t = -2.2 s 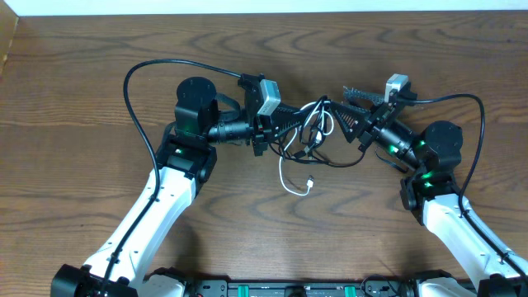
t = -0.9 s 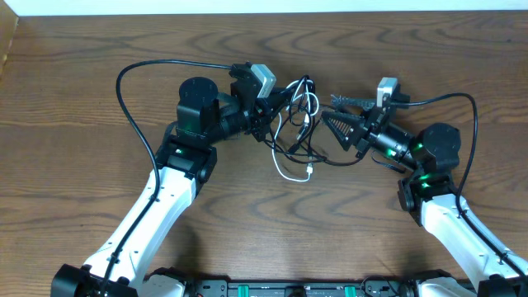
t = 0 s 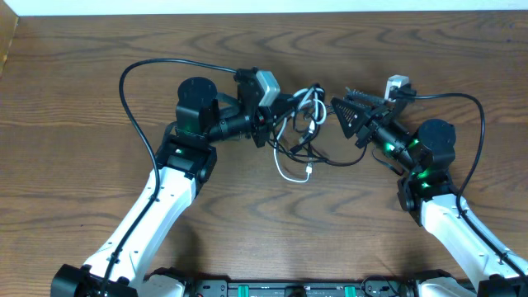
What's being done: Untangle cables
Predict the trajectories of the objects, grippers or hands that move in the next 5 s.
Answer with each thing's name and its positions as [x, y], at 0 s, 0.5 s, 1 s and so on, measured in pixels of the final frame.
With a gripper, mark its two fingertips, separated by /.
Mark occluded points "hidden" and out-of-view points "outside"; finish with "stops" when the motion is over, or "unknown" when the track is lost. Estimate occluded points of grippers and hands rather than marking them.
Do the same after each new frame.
white cable: [299, 125] [292, 137] [285, 141] [285, 149] [285, 150] [286, 152] [287, 154] [286, 158] [289, 156] [292, 155] [296, 153]
black cable: [309, 134] [309, 138] [302, 139] [302, 143] [303, 147] [304, 150] [303, 152] [300, 155] [305, 156] [310, 156] [316, 156]
robot's left gripper: [301, 102]/[302, 103] [283, 111]/[283, 113] [283, 118]/[283, 120] [283, 127]/[283, 129] [290, 132]/[290, 134] [293, 133]/[293, 135] [299, 138]/[299, 140] [299, 138]/[299, 141] [300, 138]/[299, 141] [300, 129]/[300, 131] [299, 128]/[299, 130]
robot's right gripper: [334, 99]/[347, 95] [338, 99]/[352, 90] [326, 124]/[335, 106] [325, 132]/[333, 107] [324, 133]/[332, 106] [320, 132]/[328, 108] [316, 129]/[319, 117] [309, 142]/[312, 126] [305, 144]/[305, 142] [315, 135]/[315, 135] [329, 122]/[329, 122]

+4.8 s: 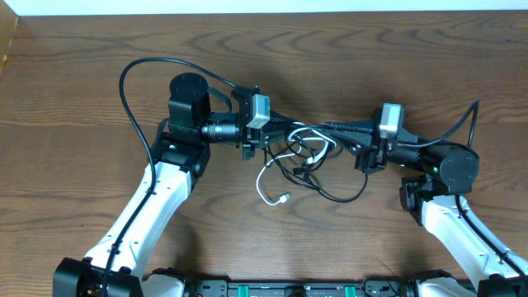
white cable: [294, 153] [299, 153] [306, 158] [318, 163] [322, 158] [326, 151] [326, 146] [318, 144] [321, 151] [324, 157] [328, 159]
black cable: [314, 157] [319, 155] [331, 153] [334, 156] [339, 151] [345, 144] [347, 139] [343, 138] [344, 143] [344, 148] [349, 148]
robot's left gripper: [300, 127]/[300, 129] [298, 131]/[298, 133] [298, 143]/[298, 144] [315, 152]/[315, 154] [323, 160]/[323, 162] [321, 164]/[321, 165] [299, 143]/[299, 144] [298, 143]/[299, 145] [312, 162]/[312, 164] [324, 170]/[324, 172] [331, 176]/[331, 177]
robot's right gripper: [325, 128]/[325, 128] [341, 110]/[341, 110] [372, 94]/[372, 94] [351, 101]/[351, 101] [354, 90]/[354, 90] [379, 72]/[379, 72] [413, 63]/[413, 63] [406, 63]/[406, 63] [401, 67]/[401, 67] [377, 73]/[377, 73] [368, 73]/[368, 73]

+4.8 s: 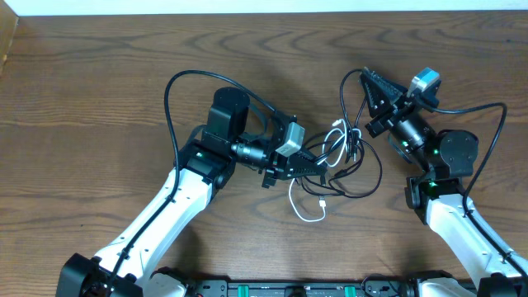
white cable: [325, 162] [333, 156] [324, 148] [309, 142] [301, 144] [293, 141] [287, 142] [290, 149] [287, 155] [286, 155] [288, 146]
black cable: [345, 151] [354, 145] [348, 142] [333, 144] [325, 146] [317, 143] [313, 144] [316, 152] [313, 159] [309, 160] [309, 157]
robot's left gripper: [327, 170]/[326, 172] [333, 175]/[332, 177] [313, 152]/[313, 154] [300, 132]/[300, 133] [300, 131]/[300, 133] [291, 123]/[292, 124] [286, 125]/[286, 127] [295, 136]/[295, 138] [295, 136]/[295, 138] [295, 133]/[295, 135] [295, 117]/[295, 119]
robot's right gripper: [363, 75]/[363, 75] [397, 68]/[397, 68] [404, 69]/[404, 69] [391, 79]/[391, 79] [362, 93]/[383, 86] [354, 99]/[372, 90] [342, 112]/[355, 96] [317, 149]/[323, 116] [315, 144]/[316, 132] [315, 139]/[315, 139] [313, 148]/[313, 145]

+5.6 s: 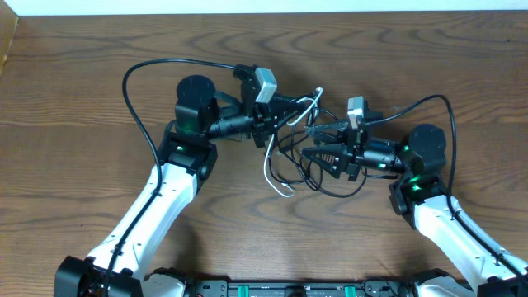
white cable: [293, 132] [293, 129] [297, 130] [300, 127] [285, 120] [292, 115] [299, 124] [290, 124] [285, 126] [285, 137] [287, 143]
black cable: [310, 152] [310, 150] [312, 150] [312, 149] [297, 140] [300, 137] [304, 140] [297, 140] [295, 141] [298, 148] [301, 152]
robot's left gripper: [304, 104]/[304, 105] [306, 104]/[306, 105] [315, 115]/[316, 116] [306, 105]/[307, 106] [276, 83]/[277, 84] [284, 88]/[285, 89] [288, 103]/[288, 105] [277, 96]/[278, 98] [278, 101]/[278, 103] [286, 120]/[285, 122] [289, 121]/[289, 123]
robot's right gripper: [304, 150]/[307, 133] [304, 137]/[312, 124] [309, 127]/[314, 120] [315, 115]/[315, 115] [320, 122]/[324, 120] [317, 129]/[326, 123] [316, 138]/[328, 133] [310, 151]/[318, 142] [312, 145]/[315, 122] [318, 120]/[324, 104] [318, 125]/[322, 108]

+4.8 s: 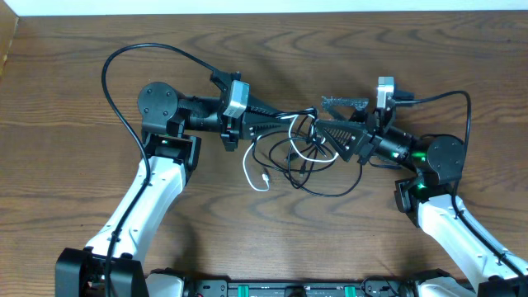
white cable: [285, 144] [288, 142] [291, 141] [300, 135] [310, 129] [317, 124] [322, 118] [304, 126] [279, 137] [286, 135] [290, 134]
black cable: [300, 152] [302, 152] [303, 152] [313, 150] [325, 142] [336, 134] [343, 128] [328, 137] [307, 148] [315, 151] [317, 151]
robot's left gripper: [289, 121]/[289, 123] [290, 120]/[289, 122] [292, 122]/[292, 124] [289, 120]/[289, 122] [299, 129]/[299, 131] [299, 130]/[299, 132] [290, 127]/[290, 128] [279, 122]/[279, 123] [277, 121]/[277, 122] [296, 129]/[296, 131] [297, 124]/[297, 125]
robot's right gripper: [319, 123]/[323, 105] [313, 132]/[314, 117] [307, 130]/[307, 128] [321, 123]/[321, 123] [338, 102]/[338, 102] [366, 80]/[366, 80] [397, 68]/[397, 68] [419, 63]/[420, 61] [396, 70]/[399, 67] [355, 96]/[359, 94] [331, 113]/[337, 107]

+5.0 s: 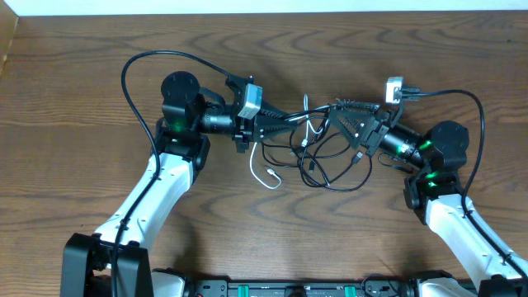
white cable: [290, 134] [290, 134] [300, 138] [300, 138] [299, 137] [296, 139] [292, 145] [294, 142] stops
robot's left gripper: [297, 124]/[297, 125] [297, 124]/[297, 126] [314, 145]/[314, 146] [302, 132]/[302, 134] [307, 110]/[299, 158] [307, 107]/[300, 156] [290, 95]/[300, 129] [296, 104]/[305, 136] [301, 122]/[302, 127] [301, 124]/[301, 125] [300, 122]/[300, 123]
robot's right gripper: [331, 113]/[337, 107] [322, 135]/[333, 109] [325, 127]/[336, 104] [330, 118]/[330, 118] [329, 118]/[329, 118] [320, 127]/[320, 127] [313, 132]/[313, 132] [315, 126]/[315, 126] [316, 124]/[316, 124] [316, 126]/[316, 125] [314, 130]/[326, 106]

